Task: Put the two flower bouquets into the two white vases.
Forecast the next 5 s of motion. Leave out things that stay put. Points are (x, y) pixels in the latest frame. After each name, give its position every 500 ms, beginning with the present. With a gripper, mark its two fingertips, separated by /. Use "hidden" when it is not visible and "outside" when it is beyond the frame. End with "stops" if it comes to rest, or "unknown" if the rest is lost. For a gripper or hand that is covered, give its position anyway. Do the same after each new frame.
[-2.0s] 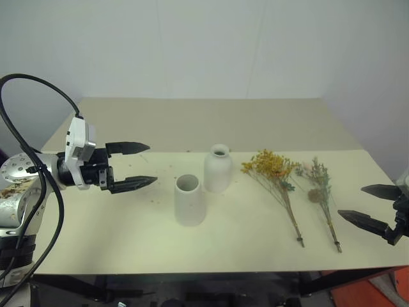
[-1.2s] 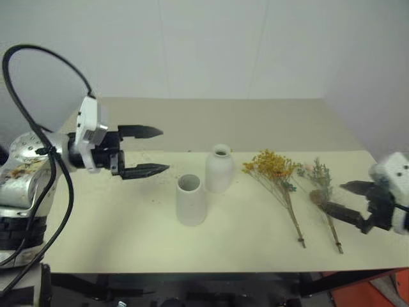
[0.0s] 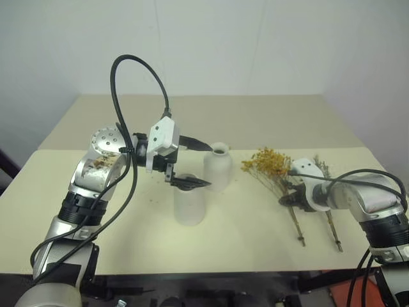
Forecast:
yellow flower bouquet: (276, 184) (273, 180) (289, 82) (282, 40) (247, 56) (222, 72) (219, 88) (222, 98) (236, 104) (233, 107) (232, 113)
left gripper: (213, 150)/(212, 184) (204, 146)/(204, 180) (184, 138)/(186, 171) (166, 143)/(173, 173) (167, 146)/(173, 175) (167, 145)/(175, 173) (168, 145)/(177, 171) (168, 143)/(177, 170) (170, 143)/(178, 169) (171, 143)/(179, 169) (189, 150)/(192, 181)
right gripper: (286, 195)/(279, 201) (282, 194)/(281, 196) (287, 116)/(284, 117) (258, 63)/(255, 63) (230, 93)/(227, 93) (216, 113)/(212, 114) (219, 117)/(204, 117) (224, 117)/(196, 132) (229, 136)/(207, 154) (223, 153)/(208, 179) (283, 175)/(263, 192)

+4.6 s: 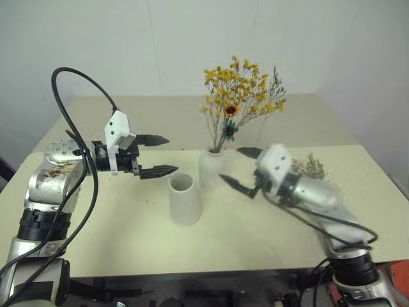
yellow flower bouquet: (236, 108) (232, 114) (228, 119) stops
green bouquet with pine cone: (319, 194) (319, 194) (319, 194) (320, 194) (334, 174) (375, 98) (322, 71) (227, 69) (182, 92) (178, 121) (173, 139)
left gripper: (170, 141)/(179, 168) (194, 152)/(195, 184) (214, 161)/(209, 198) (214, 161)/(209, 199) (203, 156)/(200, 192) (173, 149)/(174, 182) (159, 154)/(163, 184) (150, 162)/(155, 191) (144, 166)/(150, 195) (146, 165)/(152, 193) (148, 165)/(154, 194)
right gripper: (236, 150)/(219, 174) (295, 181)/(274, 196) (337, 205)/(317, 213) (317, 203)/(313, 206) (328, 188)/(326, 190) (347, 129)/(344, 130) (286, 110)/(282, 112) (201, 114)/(198, 116) (171, 134)/(168, 137) (173, 156)/(171, 159) (178, 158)/(169, 171)

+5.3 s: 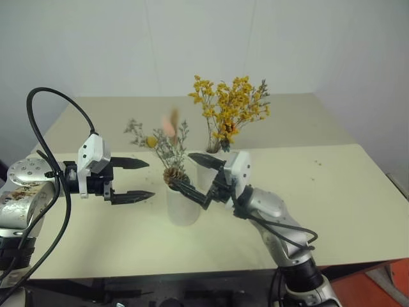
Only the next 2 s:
left gripper: (150, 165)/(155, 193) (148, 165)/(154, 194) (142, 168)/(149, 196) (137, 168)/(144, 197) (135, 167)/(144, 196)
right gripper: (187, 155)/(170, 181) (252, 170)/(236, 197) (317, 183)/(303, 211) (342, 186)/(329, 217) (342, 185)/(329, 216)

